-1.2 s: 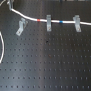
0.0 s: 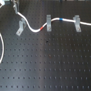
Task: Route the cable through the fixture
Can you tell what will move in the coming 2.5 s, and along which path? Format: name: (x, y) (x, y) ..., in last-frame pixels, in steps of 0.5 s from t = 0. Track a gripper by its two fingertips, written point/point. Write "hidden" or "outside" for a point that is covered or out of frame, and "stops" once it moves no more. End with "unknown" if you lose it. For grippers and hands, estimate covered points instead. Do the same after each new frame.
white cable with colored bands: (34, 31) (35, 33) (36, 36) (35, 37) (33, 38) (32, 38)
robot gripper: (17, 14)/(18, 13) (24, 16)/(26, 15) (32, 18)/(33, 17) (28, 18)/(30, 17) (24, 18)/(26, 17) (19, 18)/(21, 17)

